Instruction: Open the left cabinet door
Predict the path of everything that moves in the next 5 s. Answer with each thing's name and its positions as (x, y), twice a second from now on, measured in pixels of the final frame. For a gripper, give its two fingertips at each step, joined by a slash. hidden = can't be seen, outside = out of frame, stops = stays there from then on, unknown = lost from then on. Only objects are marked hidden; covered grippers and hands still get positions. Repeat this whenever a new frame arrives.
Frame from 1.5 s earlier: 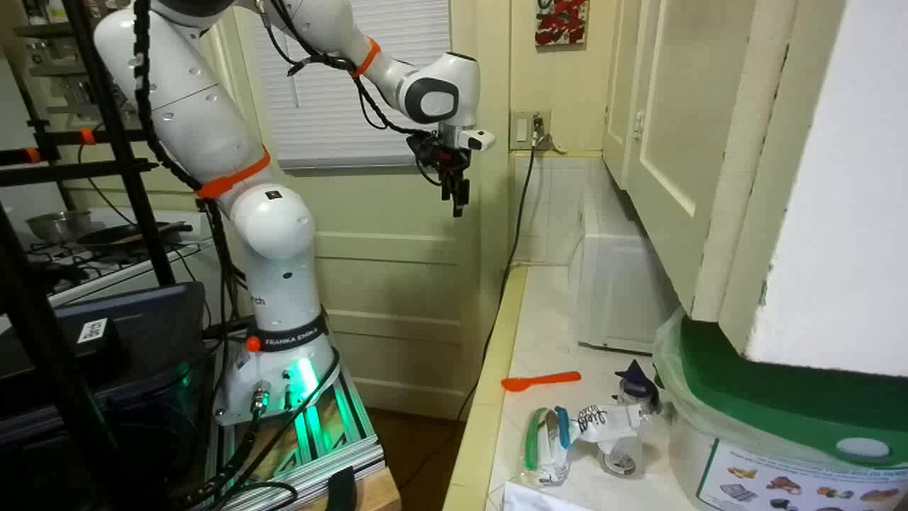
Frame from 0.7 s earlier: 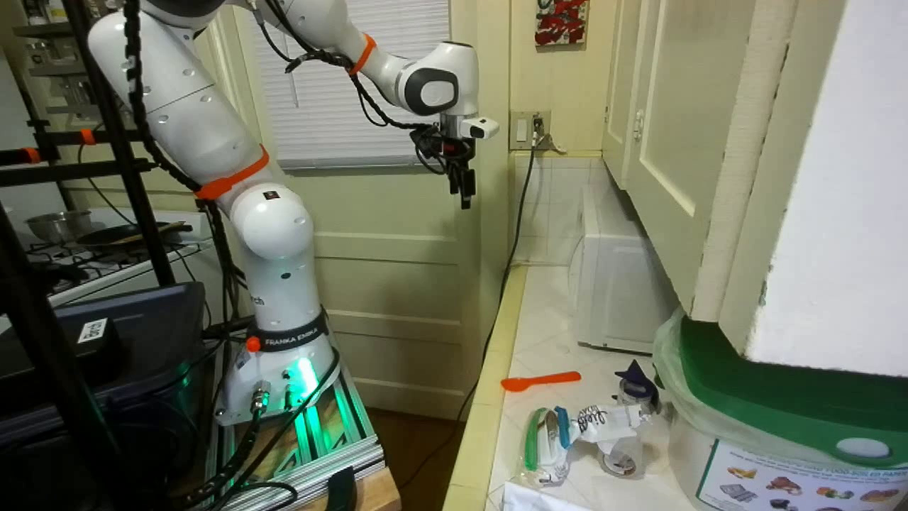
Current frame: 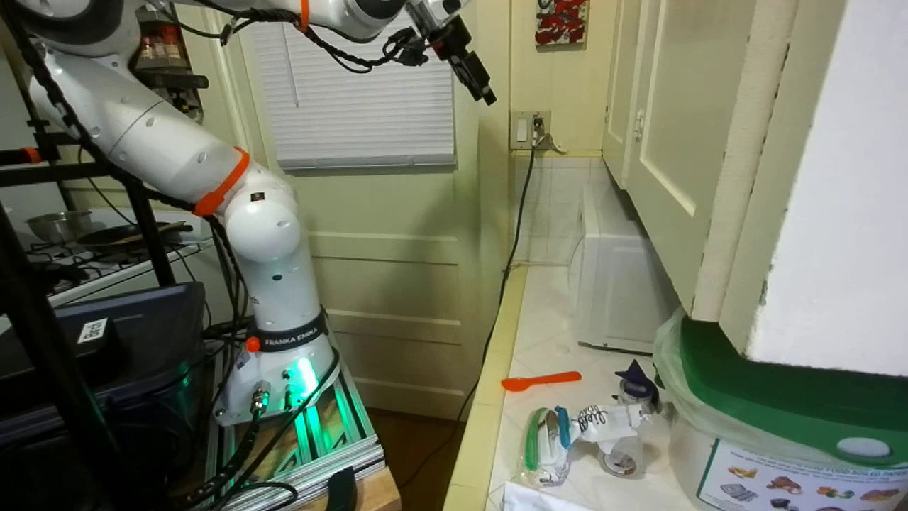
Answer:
cream wooden cabinet door: (621, 82) (621, 82) (621, 82) (621, 82) (621, 82) (621, 82) (621, 82) (621, 82) (620, 83) (608, 85) (592, 85)
gripper: (495, 102)/(483, 99) (536, 27)/(529, 33) (536, 25)/(530, 32) outside outside outside outside outside outside outside outside

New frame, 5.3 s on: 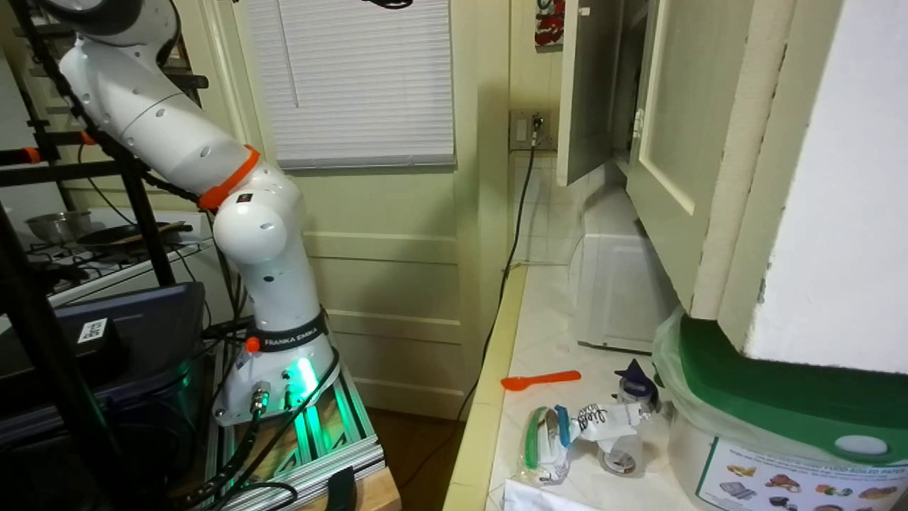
cream wooden cabinet door: (589, 85) (577, 85) (569, 84) (561, 83) (553, 82) stops
gripper: outside outside outside outside (492, 60)/(482, 61) (488, 74)/(478, 75) (470, 70)/(460, 70) (465, 38)/(450, 40) (479, 5)/(453, 17) (495, 4)/(464, 14) (495, 14)/(460, 18)

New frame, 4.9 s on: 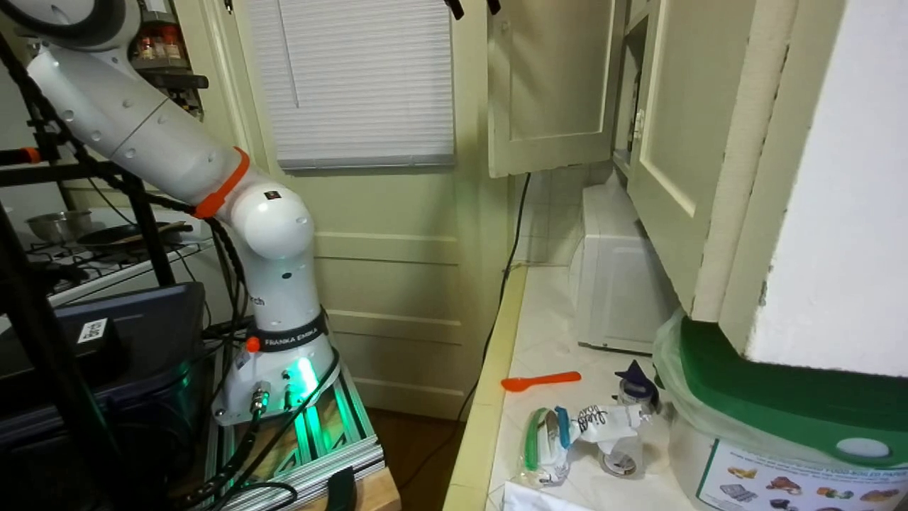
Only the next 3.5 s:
gripper: (498, 13)/(464, 19) (490, 13)/(454, 16) (483, 24)/(447, 26) (472, 35)/(438, 35) (459, 37)/(426, 34) (454, 30)/(422, 25) (451, 2)/outside outside

